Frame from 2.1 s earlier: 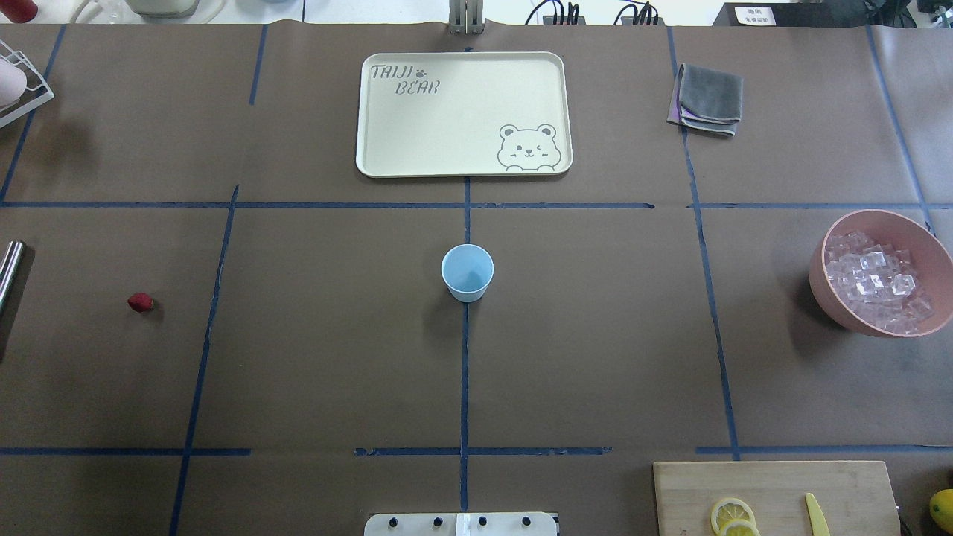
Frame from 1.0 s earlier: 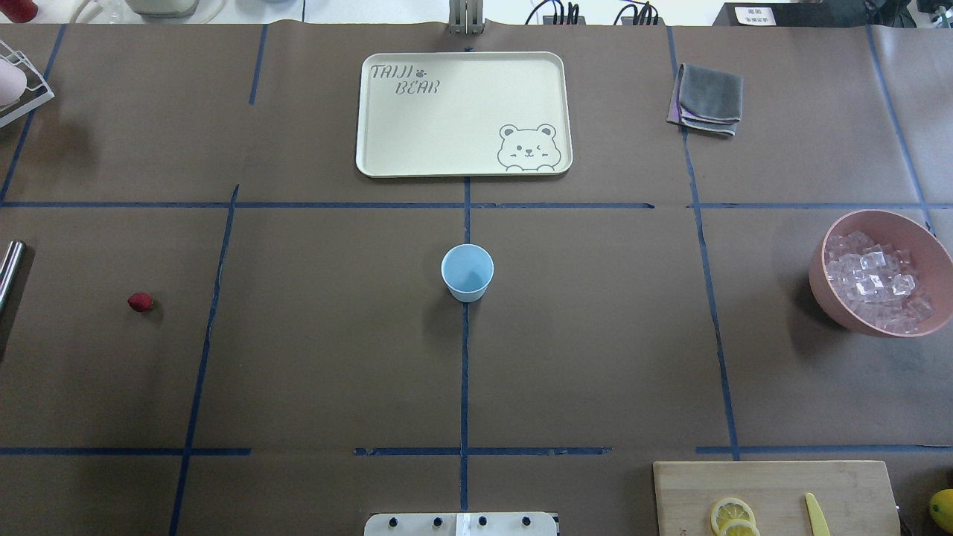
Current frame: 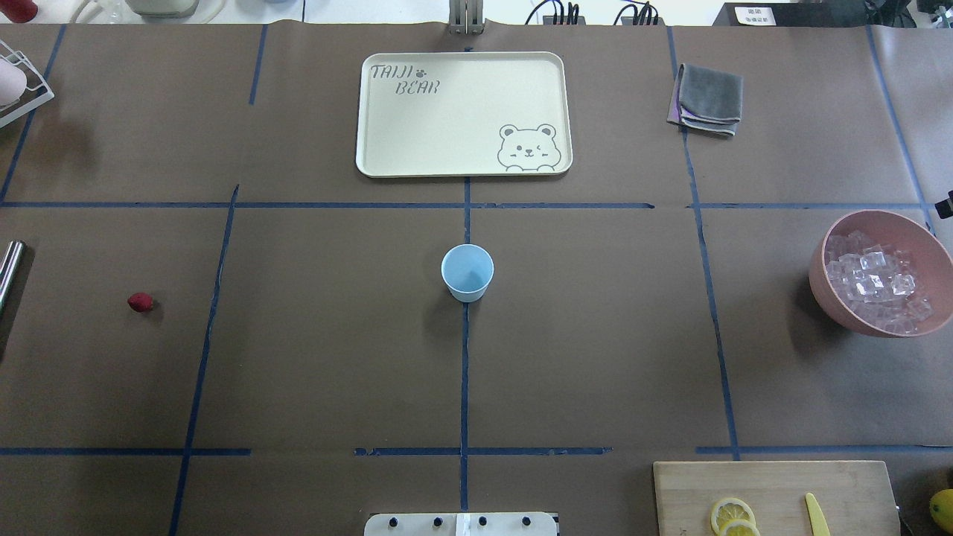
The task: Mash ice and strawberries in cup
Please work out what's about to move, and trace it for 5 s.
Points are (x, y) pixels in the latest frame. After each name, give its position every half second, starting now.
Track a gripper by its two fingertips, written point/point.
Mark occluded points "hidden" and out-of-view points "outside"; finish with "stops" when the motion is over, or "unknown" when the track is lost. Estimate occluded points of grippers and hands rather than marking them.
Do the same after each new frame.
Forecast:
clear ice cube: (902, 284) (902, 284) (902, 284) (902, 284) (902, 284) (902, 284) (902, 284) (902, 284) (904, 284) (856, 250) (802, 211)
robot's right gripper: (940, 211)/outside (917, 248)/outside (898, 268)/(939, 257) (895, 276)/(934, 264) (893, 283)/(927, 272) (891, 288)/(925, 277) (892, 290)/(925, 279) (889, 291)/(920, 281) (898, 288)/(911, 284) (948, 259)/outside (885, 196)/(900, 192)

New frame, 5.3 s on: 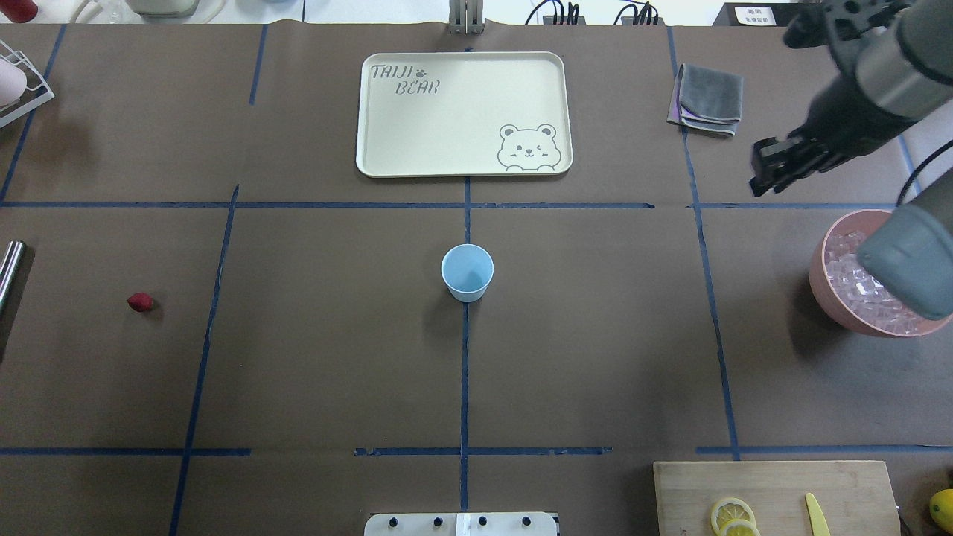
clear ice cube: (767, 186) (569, 230) (477, 253) (464, 258) (461, 260) (465, 280) stops
robot's right gripper: (761, 190)/(776, 187) (562, 233)/(577, 231) (471, 257)/(486, 256) (460, 262)/(474, 261) (453, 261)/(469, 259) (443, 261)/(478, 257) (436, 258)/(478, 254) (439, 223)/(504, 219) (614, 167)/(688, 167) (809, 196)/(880, 197) (873, 250)/(935, 251)

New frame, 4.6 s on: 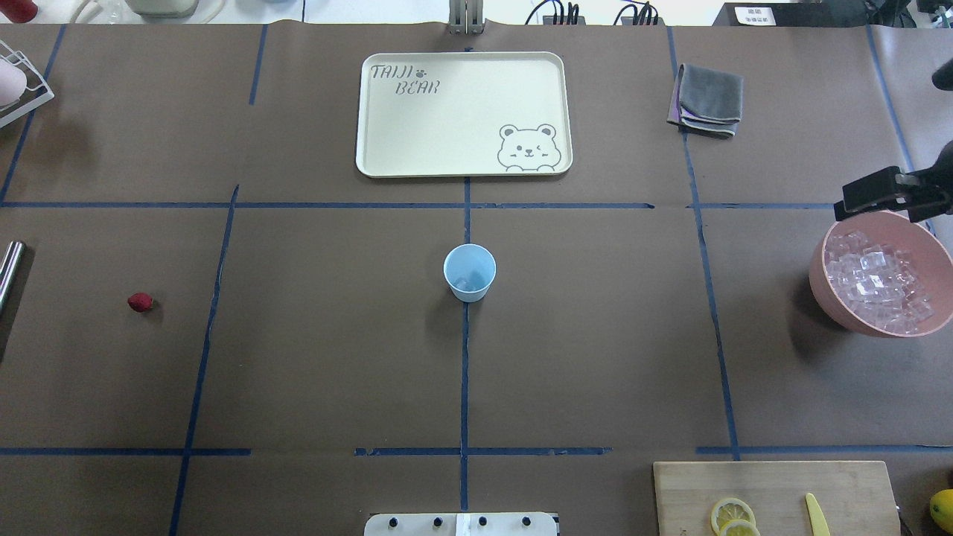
clear ice cube: (870, 286) (870, 286) (870, 286) (870, 286) (870, 286) (870, 286) (871, 288) (873, 290) (876, 285) (844, 273) (736, 245)
robot's right gripper: (835, 213)/(904, 214) (875, 255)/(936, 256) (873, 269)/(930, 270) (849, 285)/(898, 284) (848, 289)/(892, 288) (851, 292)/(895, 291) (853, 292)/(894, 292) (855, 293)/(893, 293) (861, 292)/(882, 292) (872, 271)/(886, 272) (799, 214)/(814, 215)

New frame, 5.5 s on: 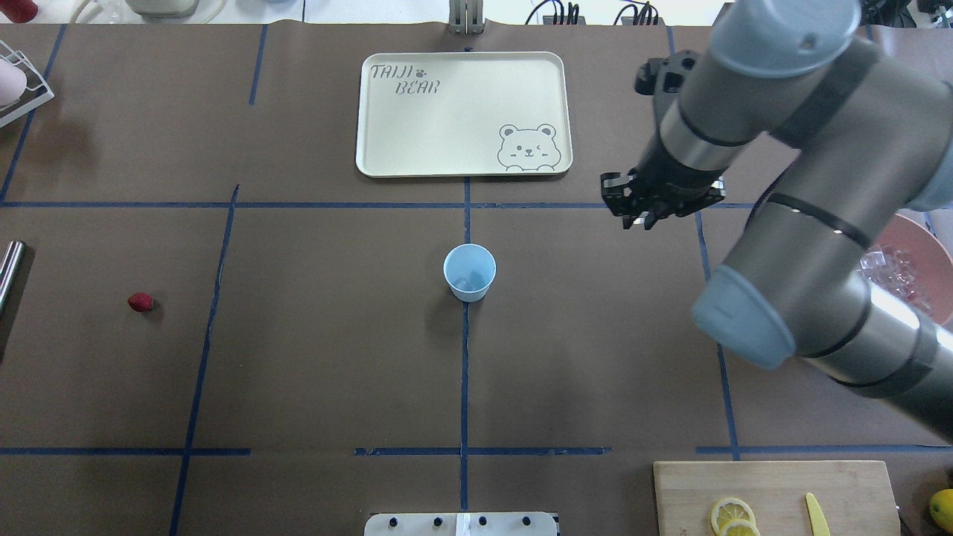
clear ice cube: (637, 220) (500, 256) (464, 266) (456, 264) hidden hidden (474, 277) stops
robot's right gripper: (630, 223)/(646, 223) (487, 254)/(501, 255) (458, 264)/(472, 264) (451, 262)/(465, 263) (449, 262)/(471, 263) (441, 258)/(482, 259) (463, 210)/(526, 214) (656, 160)/(725, 156) (847, 189)/(911, 182) (888, 231)/(947, 225) (884, 246)/(942, 241)

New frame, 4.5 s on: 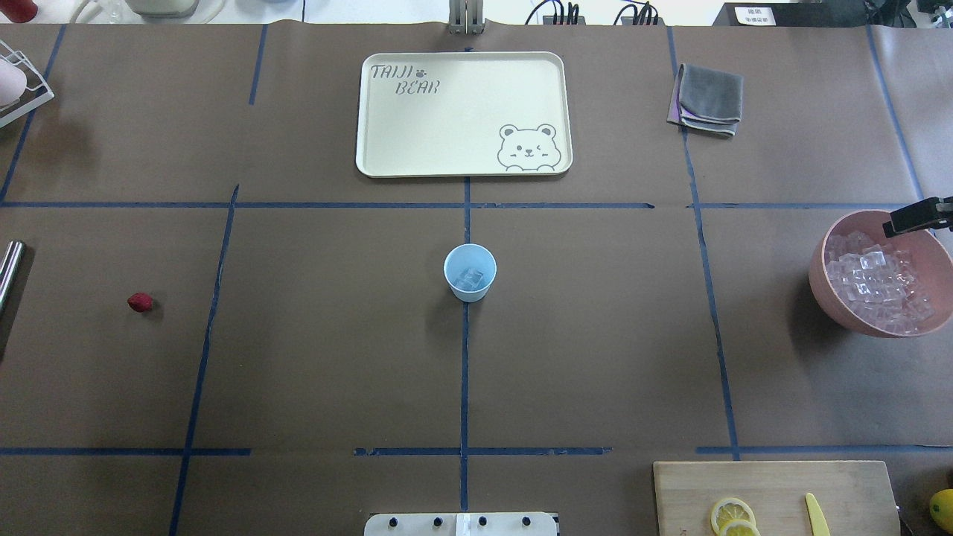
clear ice cube: (873, 261) (873, 261) (873, 261) (873, 261) (873, 261) (873, 261) (874, 263) (878, 255) (853, 222) (730, 219) (574, 242)
robot's right gripper: (888, 230)/(947, 224) (885, 246)/(943, 240) (864, 262)/(917, 254) (860, 262)/(904, 256) (858, 262)/(896, 255) (858, 265)/(892, 260) (860, 267)/(889, 262) (868, 260)/(881, 258) (870, 226)/(884, 224) (728, 214)/(744, 212) (546, 244)/(561, 243)

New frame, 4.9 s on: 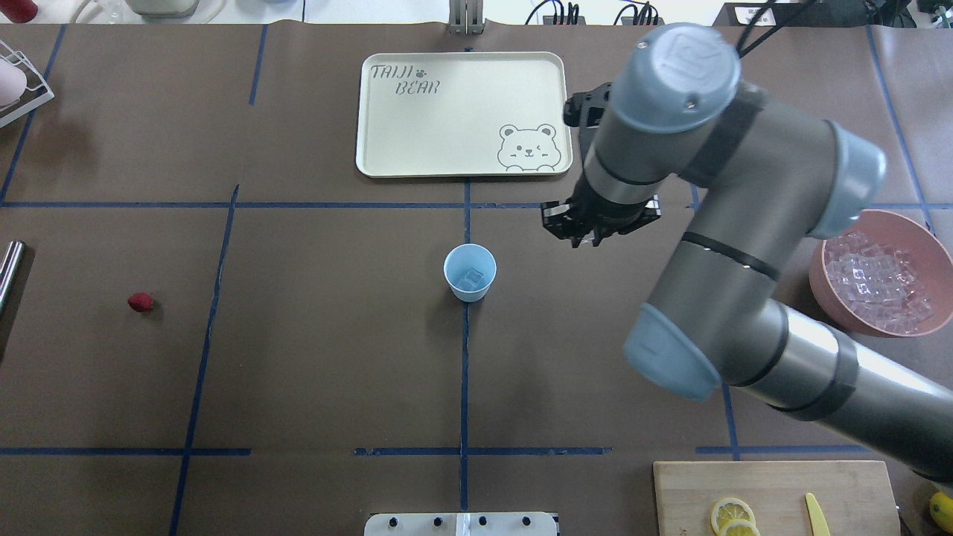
clear ice cube: (587, 238) (521, 255) (475, 268) (471, 271) (471, 271) stops
robot's left gripper: outside outside outside outside outside outside outside outside (32, 198)/(93, 197) (85, 254)/(142, 250) (111, 282)/(167, 278)
robot's right gripper: (576, 240)/(591, 239) (480, 255)/(494, 255) (469, 269)/(484, 268) (465, 270)/(479, 269) (462, 269)/(481, 268) (461, 268)/(481, 267) (443, 265)/(489, 263) (435, 233)/(499, 232) (507, 157)/(575, 161) (648, 109)/(715, 109) (760, 88)/(825, 83)

